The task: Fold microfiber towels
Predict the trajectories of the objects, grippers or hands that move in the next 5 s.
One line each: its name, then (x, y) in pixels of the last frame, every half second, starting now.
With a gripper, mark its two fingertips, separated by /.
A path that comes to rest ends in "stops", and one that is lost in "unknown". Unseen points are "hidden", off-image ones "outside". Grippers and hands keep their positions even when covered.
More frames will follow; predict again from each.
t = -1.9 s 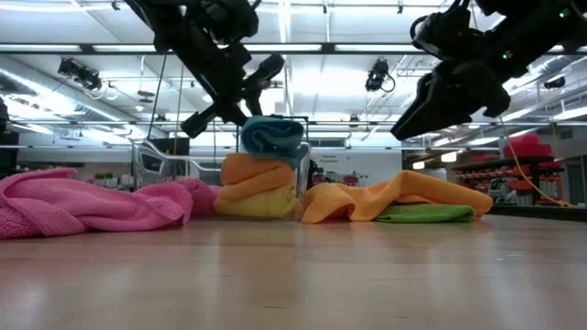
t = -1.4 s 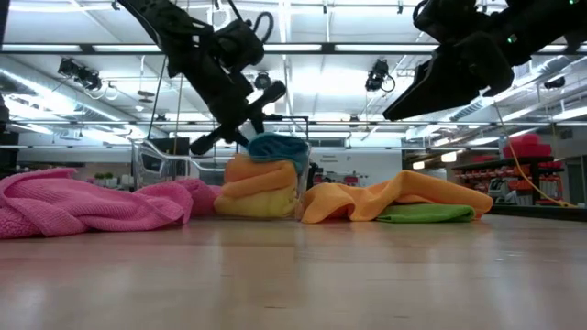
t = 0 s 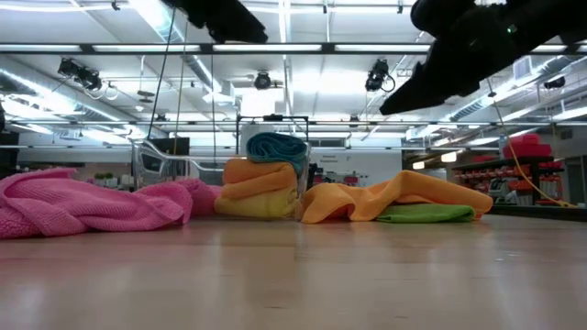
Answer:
pink microfiber towel: (87, 205) (87, 205) (87, 205) (87, 205) (88, 201) (168, 148) (224, 127) (256, 129) (267, 123) (266, 108) (422, 46)
robot's left gripper: (267, 43)/(264, 34) (236, 51)/(231, 41) (54, 135)/(53, 131) (41, 180)/(46, 188) (83, 176)/(83, 176) outside outside outside outside outside outside
robot's right gripper: (386, 108)/(381, 113) (376, 87)/(369, 105) (378, 43)/(367, 70) (393, 29)/(378, 60) (411, 21)/(391, 54) outside/(352, 4) outside (304, 73)/(304, 99) (357, 156)/(353, 165) (437, 3)/(436, 6) outside

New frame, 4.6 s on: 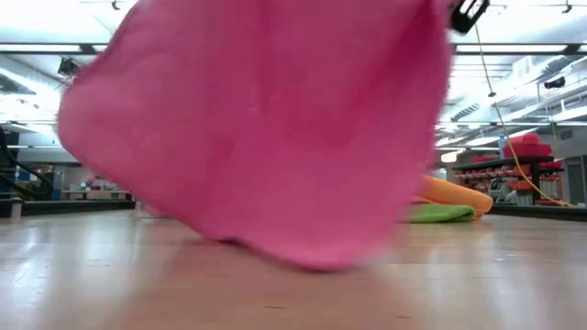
pink microfiber towel: (266, 105) (447, 37) (344, 147) (312, 198) (316, 192) (331, 201) (341, 214) (348, 224) (350, 227) (353, 230) (343, 234)
robot's left gripper: outside outside (235, 43)/(235, 41) (214, 124)/(214, 125) (200, 115)/(200, 116) (223, 176)/(222, 177) (215, 193)/(214, 194) (207, 196)/(196, 198) (220, 162)/(217, 164) (189, 215)/(191, 223) (177, 232)/(177, 232)
robot's right gripper: outside outside (478, 106)/(476, 106) (394, 147)/(393, 147) (426, 153)/(425, 153) (475, 180)/(473, 180) (505, 203)/(499, 202) (583, 212)/(523, 208) (487, 163)/(456, 166) (466, 188)/(439, 195) (453, 179)/(425, 187)

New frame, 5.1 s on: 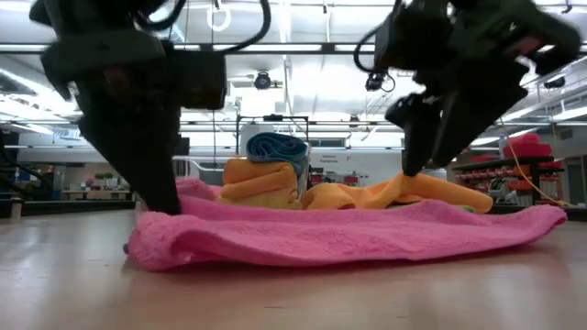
pink microfiber towel: (339, 235) (208, 234) (134, 239) (133, 238) (173, 228) (225, 215) (261, 208) (276, 209) (279, 213) (278, 216) (278, 219)
robot's left gripper: (176, 223)/(176, 223) (51, 162)/(48, 160) outside (92, 119)/(92, 116) (212, 166)/(213, 164) (254, 133)/(254, 131) (292, 126)/(293, 124) (305, 161)/(307, 159) (314, 157)/(330, 140) (249, 147)/(253, 122) (212, 150)/(212, 135)
robot's right gripper: (441, 164)/(411, 175) (371, 165)/(346, 176) (331, 172)/(303, 180) (336, 125)/(311, 137) (358, 143)/(328, 150) (374, 196)/(343, 187) (372, 242)/(350, 232) (368, 242)/(346, 232) (368, 215)/(350, 213) (415, 193)/(391, 200) (325, 127)/(311, 136)

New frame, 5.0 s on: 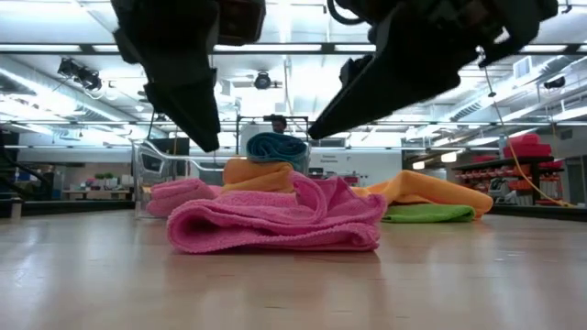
pink microfiber towel: (278, 219) (278, 221) (288, 222) (313, 223) (338, 224) (353, 225) (353, 225) (353, 225) (394, 238) (401, 233) (404, 231)
robot's left gripper: (212, 150)/(212, 135) (201, 148)/(198, 134) (193, 150)/(190, 137) (195, 148)/(192, 136) (221, 118)/(211, 99) (259, 146)/(233, 147) (258, 200)/(239, 210) (121, 235)/(62, 232) (139, 210)/(94, 200) (233, 161)/(209, 148) (298, 166)/(303, 171)
robot's right gripper: (325, 127)/(311, 136) (296, 190)/(287, 187) (319, 212)/(317, 211) (366, 162)/(366, 163) (417, 227)/(411, 225) (485, 199)/(452, 200) (372, 148)/(363, 154) (324, 217)/(338, 215) (437, 282)/(367, 259) (414, 146)/(353, 145) (431, 168)/(374, 155)

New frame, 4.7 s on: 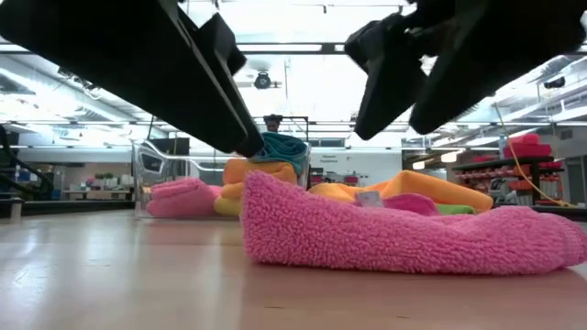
pink microfiber towel: (404, 231) (404, 231) (417, 237) (427, 215) (468, 220) (462, 218) (432, 211) (428, 194) (429, 176) (424, 192) (415, 213)
robot's left gripper: (255, 151)/(234, 144) (295, 226)/(301, 238) (283, 251)/(283, 262) (289, 185)/(288, 188) (292, 150)/(293, 146) (320, 157)/(327, 150) (335, 173)/(339, 170) (304, 240)/(317, 253) (297, 206)/(305, 212) (280, 230)/(284, 238) (258, 260)/(258, 272)
robot's right gripper: (431, 129)/(372, 137) (454, 188)/(391, 171) (496, 277)/(437, 240) (527, 232)/(506, 227) outside outside outside/(565, 201) outside (579, 98)/(555, 111) (535, 133)/(517, 142) (471, 194)/(460, 199)

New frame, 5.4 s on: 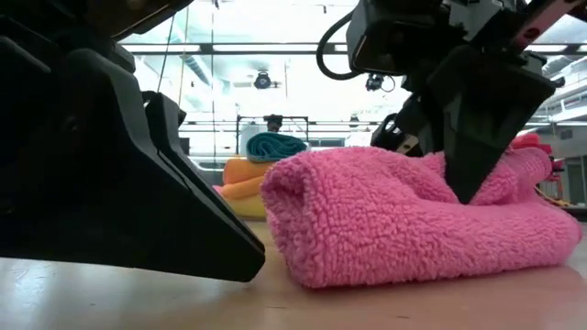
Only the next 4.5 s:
pink microfiber towel: (415, 216) (436, 214) (443, 202) (424, 200) (404, 206) (391, 211) (377, 216) (371, 218) stops
robot's left gripper: (259, 259)/(259, 268) (282, 193)/(285, 195) (292, 236)/(295, 238) (295, 259)/(297, 261) stops
robot's right gripper: (464, 196)/(455, 201) (507, 186)/(495, 192) (530, 160)/(515, 168) (497, 141)/(485, 149) (454, 179)/(446, 183) (420, 211)/(414, 213) (404, 193)/(383, 201) (381, 175)/(362, 185) (356, 60)/(325, 92) (379, 144)/(349, 162)

